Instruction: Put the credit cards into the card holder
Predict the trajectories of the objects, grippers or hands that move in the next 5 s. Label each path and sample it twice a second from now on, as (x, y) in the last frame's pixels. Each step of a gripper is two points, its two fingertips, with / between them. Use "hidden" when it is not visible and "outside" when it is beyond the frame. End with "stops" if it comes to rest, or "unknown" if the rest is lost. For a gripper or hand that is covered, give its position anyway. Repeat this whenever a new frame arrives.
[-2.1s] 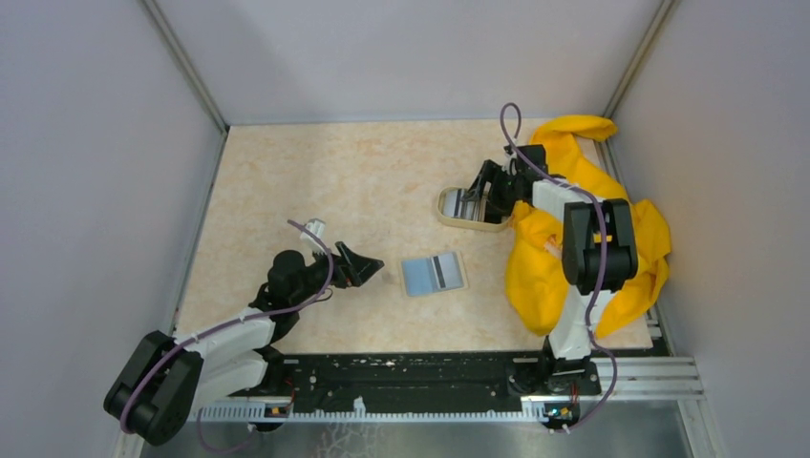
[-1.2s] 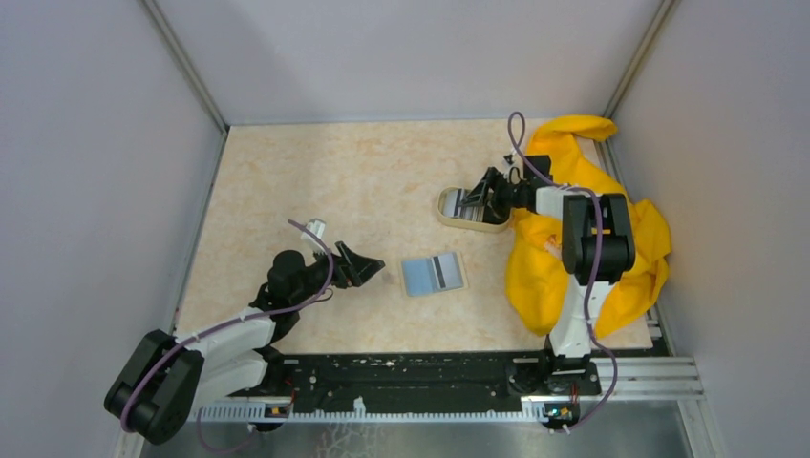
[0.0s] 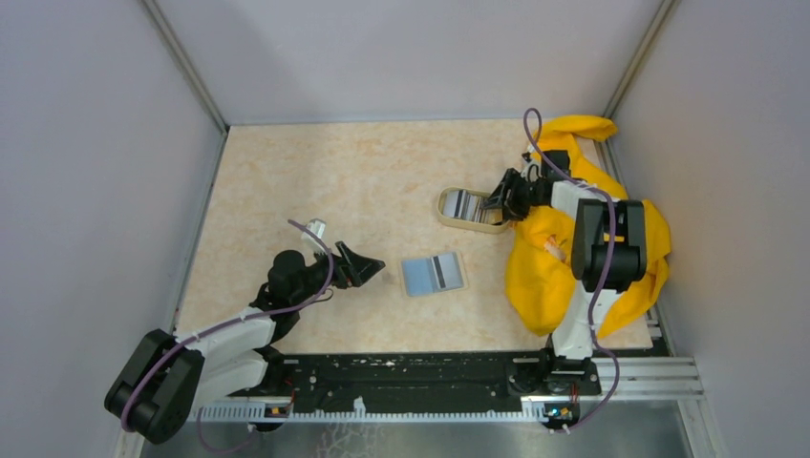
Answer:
gold credit card: (495, 211) (495, 210) (501, 205) (479, 215) (457, 224) (449, 231) (443, 233) (441, 257) (440, 266) stops
robot's left gripper: (366, 263)/(382, 262) (366, 263)/(383, 262) (367, 264)/(383, 263) (375, 258)/(387, 262) (411, 252)/(419, 270) (438, 250)/(443, 261) (448, 247)/(448, 247) (440, 268)/(440, 268) (436, 277)/(436, 277) (434, 278)/(434, 278) (408, 263)/(424, 278)
robot's right gripper: (482, 207)/(492, 214) (491, 213)/(493, 214) (501, 211)/(501, 212) (505, 188)/(505, 188) (461, 219)/(461, 219) (450, 236)/(450, 236) (447, 245)/(445, 238) (450, 261)/(446, 235) (442, 269)/(439, 255) (441, 267)/(440, 261) (440, 259)/(440, 258)

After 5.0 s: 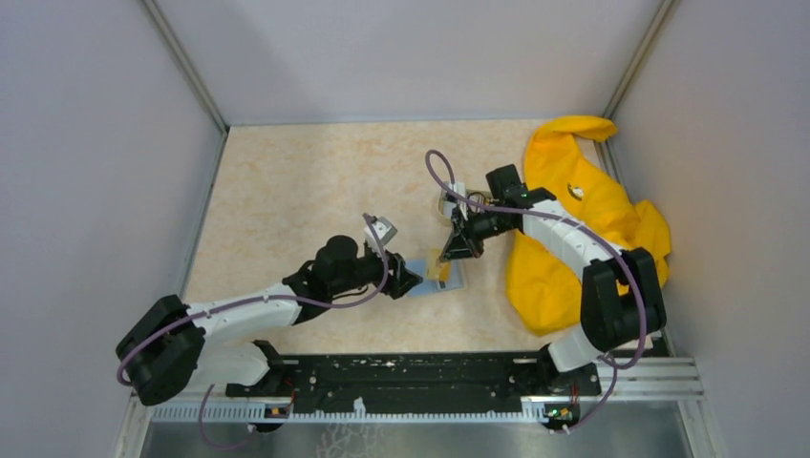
robot's left gripper: (405, 263)/(422, 278) (375, 286)/(395, 289) (382, 285)/(392, 286) (386, 281)/(392, 282) (386, 278)/(392, 279) (387, 273)/(393, 274) (391, 270)/(396, 271) (394, 268)/(398, 269) (393, 268)/(397, 268) (387, 264)/(392, 264) (418, 273)/(423, 274)

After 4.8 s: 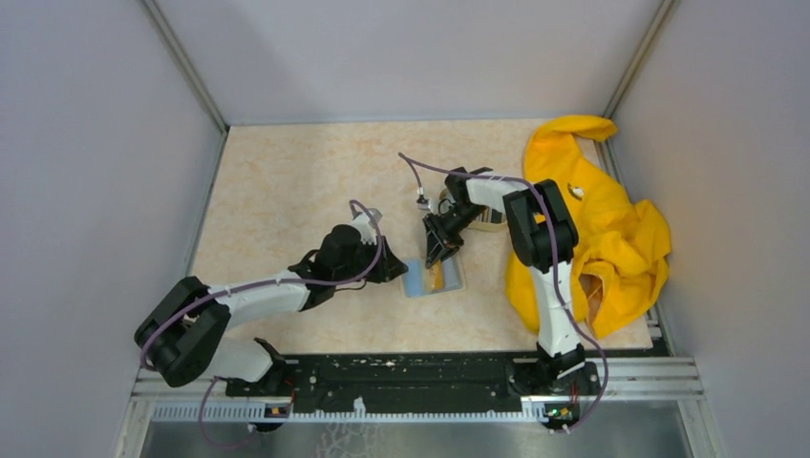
robot's left gripper: (403, 267)/(407, 268) (443, 267)/(448, 267) (444, 264)/(450, 265) (442, 264)/(449, 265) (431, 266)/(438, 266) (421, 263)/(430, 264) (382, 259)/(406, 268) (383, 266)/(396, 267) (400, 266)/(400, 266) (441, 269)/(441, 269) (459, 262)/(459, 262)
robot's right gripper: (427, 267)/(430, 268) (426, 266)/(429, 266) (426, 266)/(429, 266) (425, 266)/(429, 266) (425, 262)/(430, 262) (434, 241)/(438, 239) (452, 250)/(454, 241) (462, 269)/(462, 263) (467, 276)/(467, 276) (453, 272)/(453, 272) (463, 256)/(463, 255)

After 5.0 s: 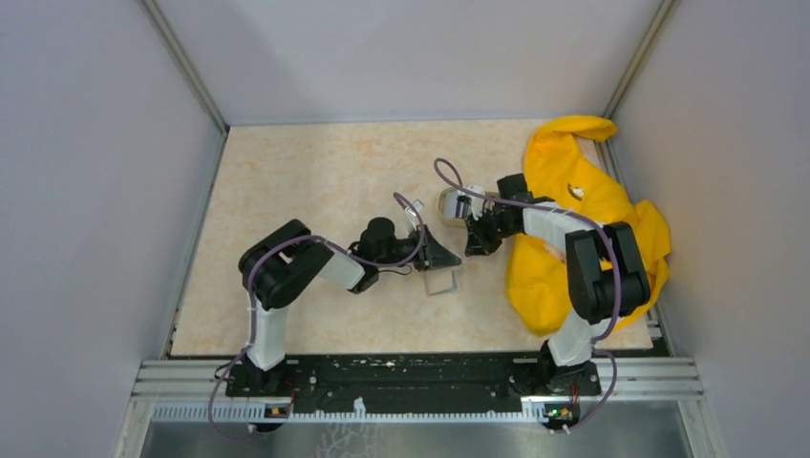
beige card holder with blue sleeves: (440, 273) (442, 273) (440, 272) (441, 273) (443, 272) (445, 270) (446, 271) (444, 271) (440, 266) (427, 253) (423, 252)
robot's left gripper: (460, 261)/(461, 261) (471, 246)/(477, 244) (425, 227)/(429, 230) (431, 277)/(432, 277) (435, 278)/(437, 278) (413, 278)/(431, 277) (430, 271)/(445, 265) (437, 276)/(438, 275) (430, 271)/(430, 271) (407, 251)/(407, 251) (416, 260)/(416, 260)
robot's right gripper: (465, 253)/(465, 253) (463, 246)/(464, 245) (457, 243)/(458, 241) (436, 264)/(436, 262) (447, 266)/(448, 264) (449, 264)/(451, 262) (449, 264)/(450, 262) (449, 264)/(450, 262) (448, 258)/(449, 254) (463, 230)/(464, 225) (467, 227)/(469, 223)

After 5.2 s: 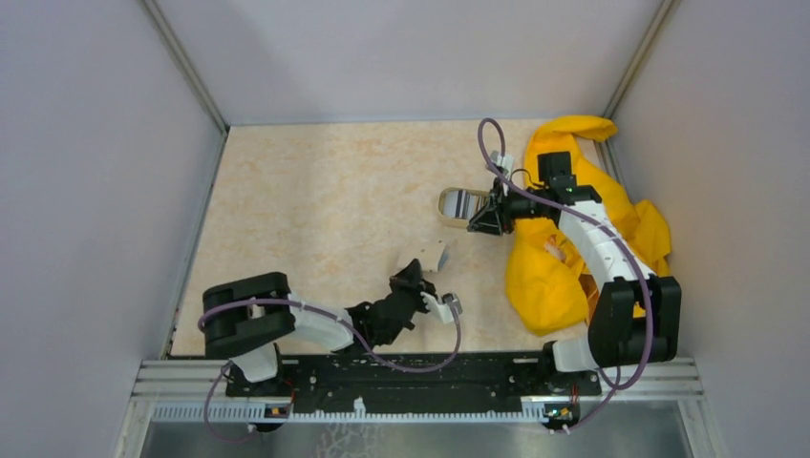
beige card holder with blue sleeves: (424, 256) (429, 270) (437, 280) (438, 281) (438, 281) (438, 281) (439, 281) (439, 281) (439, 281) (440, 283) (446, 287)
robot's left gripper: (419, 263)/(419, 263) (424, 277)/(424, 277) (432, 274)/(442, 300) (436, 289)/(453, 324) (408, 274)/(421, 282) (424, 285)/(429, 287) stops
robot's right gripper: (468, 227)/(470, 222) (467, 229)/(469, 225) (467, 230)/(469, 226) (462, 257)/(465, 236) (452, 263)/(448, 239) (443, 259)/(444, 247) (441, 254)/(442, 248) (438, 255)/(438, 252) (439, 255)/(439, 255) (443, 266)/(443, 266) (444, 277)/(444, 277)

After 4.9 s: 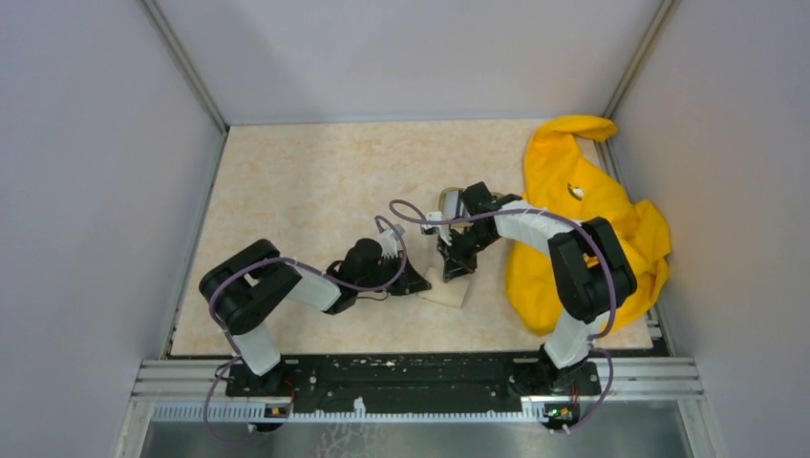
robot's left gripper: (430, 285)/(430, 285) (430, 286)/(430, 286) (430, 286)/(430, 286) (431, 286)/(431, 286) (431, 287)/(431, 287) (431, 287)/(431, 287) (430, 288)/(430, 288) (430, 289)/(430, 289) (430, 288)/(430, 288) (409, 256)/(420, 261) (367, 204)/(392, 223)
robot's right gripper: (444, 279)/(444, 279) (446, 272)/(446, 272) (445, 280)/(445, 279) (445, 281)/(445, 281) (446, 282)/(446, 282) (446, 283)/(446, 283) (446, 286)/(446, 285) (445, 287)/(445, 287) (444, 287)/(444, 278) (447, 252)/(457, 217) (479, 163)/(512, 138)

